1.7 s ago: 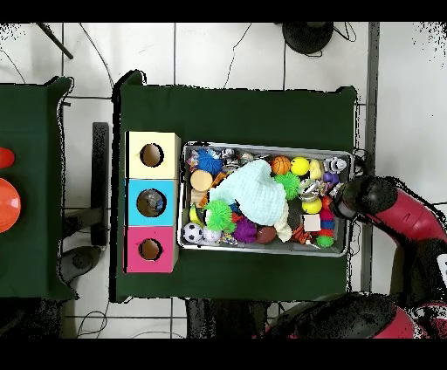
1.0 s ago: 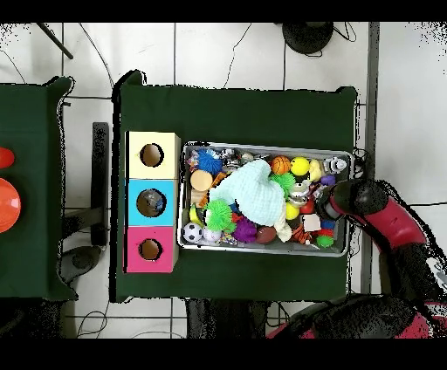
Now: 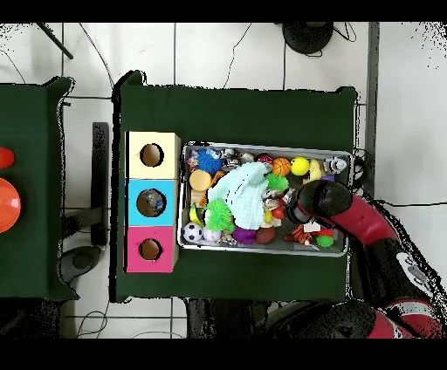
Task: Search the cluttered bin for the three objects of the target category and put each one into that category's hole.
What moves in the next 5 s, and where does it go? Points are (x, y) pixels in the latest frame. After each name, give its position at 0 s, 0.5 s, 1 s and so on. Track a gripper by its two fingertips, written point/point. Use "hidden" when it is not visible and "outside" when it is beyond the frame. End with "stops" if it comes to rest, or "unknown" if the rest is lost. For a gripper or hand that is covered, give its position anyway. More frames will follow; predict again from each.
robot gripper: (263, 197)/(266, 209) (262, 197)/(265, 209) (264, 196)/(267, 208) (270, 194)/(273, 206) (285, 196)/(290, 209) (291, 193)/(295, 207) (291, 194)/(295, 207) (291, 194)/(295, 206) (290, 195)/(293, 207) (281, 195)/(284, 207) (272, 195)/(274, 207)

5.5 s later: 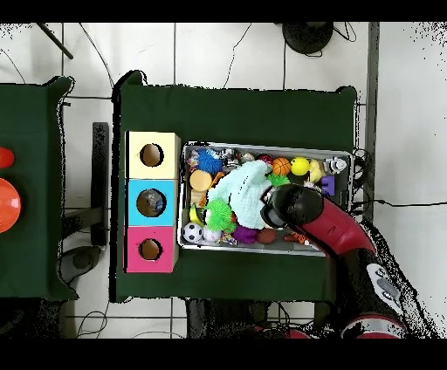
light blue cloth: (244, 193) (240, 193) (237, 193) (235, 193) (240, 192) (240, 191) (243, 192) (254, 197) (278, 211) (304, 218) (320, 219)
cream plush toy: (272, 222) hidden hidden hidden (270, 221) (273, 222) (273, 222) hidden hidden (312, 241) (331, 244)
robot gripper: (261, 195)/(263, 209) (249, 195)/(251, 208) (243, 193)/(245, 206) (240, 193)/(242, 207) (249, 193)/(251, 207) (252, 195)/(255, 208) (257, 198)/(259, 208) (276, 208)/(279, 217) (307, 217)/(311, 226) (334, 221)/(338, 230) (350, 220)/(354, 229)

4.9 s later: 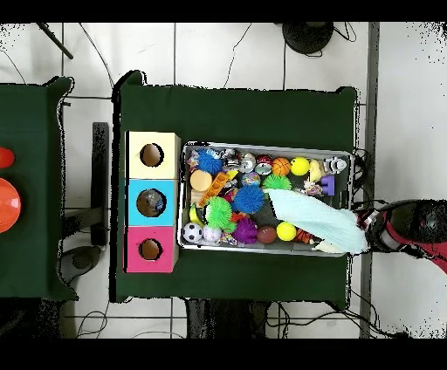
light blue cloth: (319, 219) (322, 219) (310, 215) (301, 212) (296, 210) (296, 208) (298, 207) (299, 207) (296, 207) stops
cream plush toy: (330, 244) (336, 244) (333, 242) (327, 238) (326, 236) stops
robot gripper: (350, 221)/(353, 230) (353, 219)/(356, 228) (332, 212)/(336, 221) (316, 203)/(320, 212) (309, 197)/(313, 206) (310, 191)/(314, 201) (311, 184)/(315, 195) (314, 182)/(317, 193) (307, 192)/(309, 204) (288, 197)/(291, 209) (271, 199)/(274, 211)

